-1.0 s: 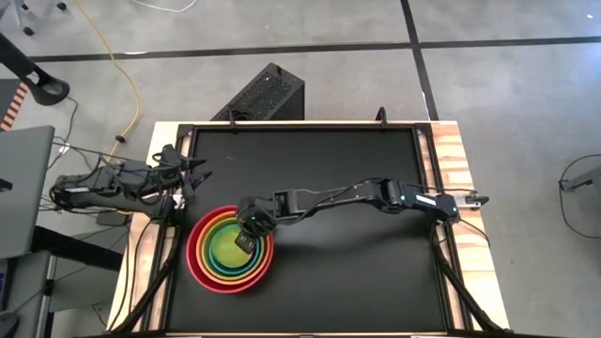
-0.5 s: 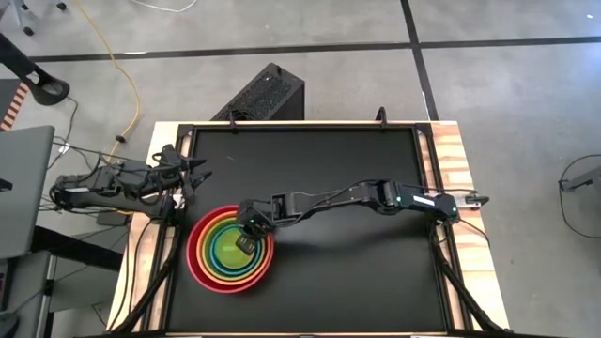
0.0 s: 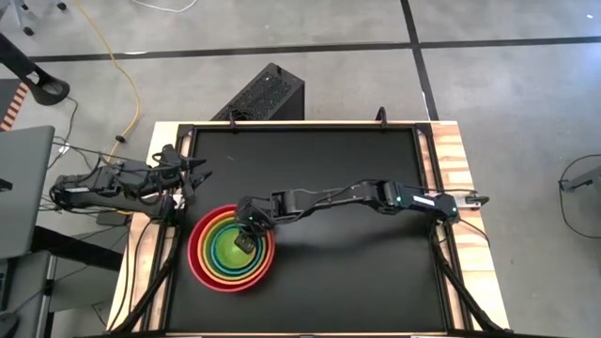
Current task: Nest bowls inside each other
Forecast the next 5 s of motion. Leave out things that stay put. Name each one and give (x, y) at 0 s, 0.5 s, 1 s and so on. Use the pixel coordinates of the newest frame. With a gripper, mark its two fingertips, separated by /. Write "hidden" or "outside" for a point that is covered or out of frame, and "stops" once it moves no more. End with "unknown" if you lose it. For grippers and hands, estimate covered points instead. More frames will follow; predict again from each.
left gripper: (212, 172)/(208, 160) (213, 172)/(208, 160) (213, 172)/(208, 160) (213, 172)/(208, 160) (213, 172)/(208, 160) (216, 175)/(212, 164) (225, 182)/(222, 175) (233, 190)/(232, 186) (238, 194)/(238, 192) stops
right gripper: (247, 237)/(259, 231) (261, 225)/(273, 224) (274, 214)/(286, 217) (315, 211)/(324, 208) (340, 209)/(341, 197) (353, 201)/(354, 191) (358, 200)/(359, 193) (363, 198)/(363, 195) stops

